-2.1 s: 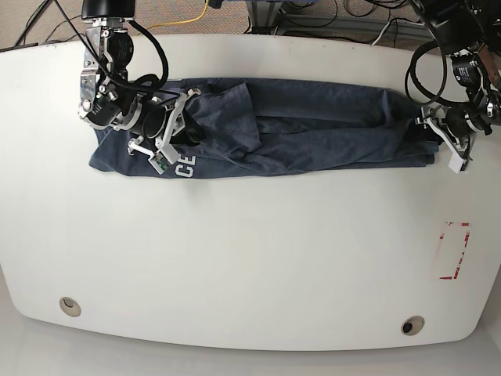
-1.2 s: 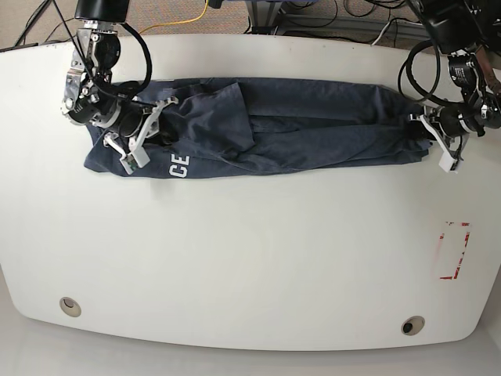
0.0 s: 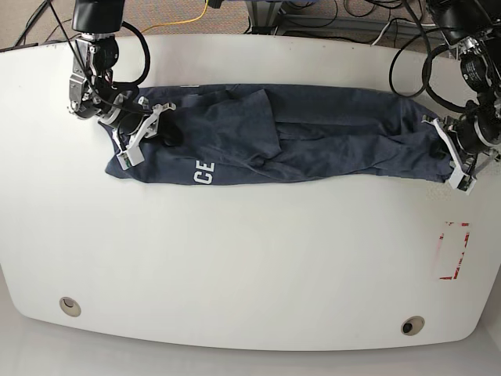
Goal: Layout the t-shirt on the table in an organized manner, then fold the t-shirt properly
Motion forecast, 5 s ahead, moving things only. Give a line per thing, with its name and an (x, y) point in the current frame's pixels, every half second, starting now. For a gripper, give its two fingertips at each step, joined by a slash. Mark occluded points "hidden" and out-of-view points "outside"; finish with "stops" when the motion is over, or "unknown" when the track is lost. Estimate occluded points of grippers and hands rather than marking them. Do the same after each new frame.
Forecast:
navy blue t-shirt: (272, 135) (259, 135) (246, 136) (241, 136) stops
robot's left gripper: (433, 162)/(431, 161) (374, 167)/(372, 165) (318, 158)/(317, 156) (281, 160)/(280, 158) (279, 159)/(270, 150) (254, 167)/(240, 144) (327, 188)/(312, 171) (338, 158)/(336, 156) (324, 146)/(322, 145) (329, 147)/(328, 145) (329, 145)/(328, 144)
robot's right gripper: (179, 140)/(175, 141) (181, 140)/(178, 141) (182, 140)/(178, 141) (186, 140)/(182, 141) (192, 139)/(188, 140) (192, 139)/(188, 140) (192, 139)/(189, 141) (192, 142)/(189, 143) (191, 142)/(187, 144) (141, 161)/(105, 168) (129, 138)/(101, 132)

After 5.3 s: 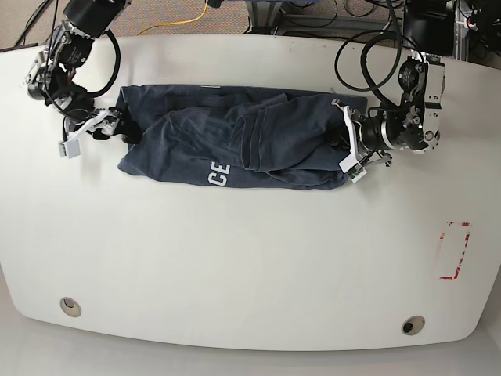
navy blue t-shirt: (243, 137) (243, 135) (240, 132) (229, 136) (238, 133) (247, 132) (250, 131) (251, 129) (254, 128) (261, 129) (268, 130)
robot's left gripper: (329, 145)/(328, 144) (329, 145)/(328, 144) (328, 144)/(326, 142) (306, 139)/(305, 137) (283, 132)/(281, 130) (276, 130)/(275, 129) (276, 130)/(275, 129) (276, 130)/(274, 129) (281, 133)/(279, 131) (309, 159)/(305, 155) (379, 195)/(366, 187)
robot's right gripper: (137, 141)/(110, 135) (182, 143)/(154, 142) (160, 133)/(158, 133) (150, 142)/(148, 142) (212, 145)/(210, 147) (251, 146)/(249, 148) (267, 139)/(255, 150) (272, 126)/(246, 149) (243, 123)/(219, 148) (239, 119)/(214, 144) (239, 127)/(215, 152)

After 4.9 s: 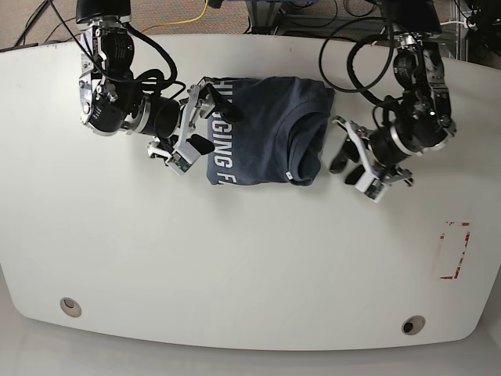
navy blue t-shirt: (268, 130) (268, 130) (268, 130) (267, 131) (266, 137) (264, 143) stops
robot's left gripper: (343, 184)/(331, 175) (484, 223)/(470, 221) (396, 208)/(383, 201) (291, 149)/(285, 142) (296, 128)/(291, 122) (292, 161)/(288, 154) (307, 165)/(302, 157) (301, 138)/(296, 132) (307, 158)/(302, 151) (261, 192)/(254, 186) (218, 181)/(210, 177)
robot's right gripper: (239, 121)/(214, 147) (270, 129)/(247, 151) (256, 167)/(235, 185) (226, 169)/(223, 172) (225, 150)/(222, 153) (238, 121)/(235, 124) (238, 156)/(235, 160) (233, 155)/(229, 157) (228, 166)/(225, 169) (146, 194)/(141, 196) (104, 187)/(100, 188)

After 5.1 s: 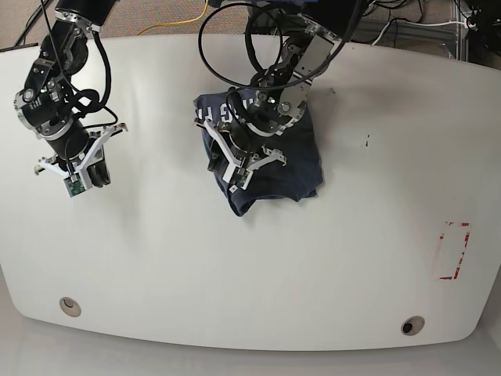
navy blue t-shirt: (262, 146) (299, 148) (335, 150) (411, 137) (445, 129) (467, 130) (478, 126) (484, 125) stops
robot's left gripper: (221, 179)/(213, 175) (217, 162)/(209, 160) (293, 168)/(286, 167) (374, 157)/(368, 156) (414, 151)/(408, 148) (434, 154)/(428, 151) (452, 158)/(446, 155) (443, 178)/(437, 174) (449, 130)/(442, 126) (498, 87)/(491, 86) (498, 81)/(492, 80)
robot's right gripper: (105, 184)/(101, 185) (105, 185)/(101, 186) (104, 185)/(99, 187) (111, 184)/(107, 185) (114, 175)/(109, 177) (115, 169)/(110, 171) stops

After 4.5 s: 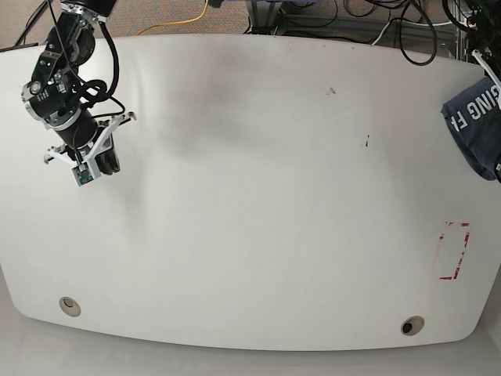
navy blue t-shirt: (484, 125) (484, 125) (487, 135) (489, 140) (489, 140) (490, 138) (490, 137) (490, 134) (491, 130) stops
robot's left gripper: (498, 87)/(491, 86) (498, 81)/(492, 80) outside outside outside (476, 143)/(470, 141) (461, 132)/(455, 130) (472, 111)/(466, 109) (481, 116)/(475, 113) (435, 201)/(428, 198) (402, 218)/(393, 217)
robot's right gripper: (115, 171)/(111, 172) (116, 170)/(111, 172) (116, 165)/(112, 167) (116, 164)/(112, 166) (117, 164)/(112, 166) (117, 164)/(113, 166) (116, 164)/(111, 166) (116, 164)/(111, 166) (116, 167)/(112, 168) (137, 195)/(132, 197) (147, 191)/(143, 193)

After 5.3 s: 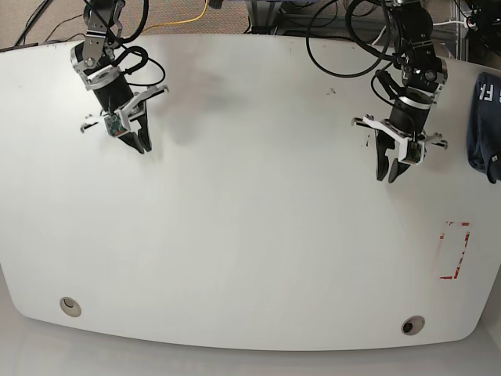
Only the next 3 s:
robot's left gripper: (390, 183)/(382, 182) (383, 100)/(375, 97) (390, 25)/(382, 22) outside outside (370, 13)/(365, 12) (357, 17)/(351, 16)
robot's right gripper: (147, 154)/(142, 155) (141, 87)/(137, 88) (156, 17)/(152, 18) outside outside outside (191, 5)/(188, 5)

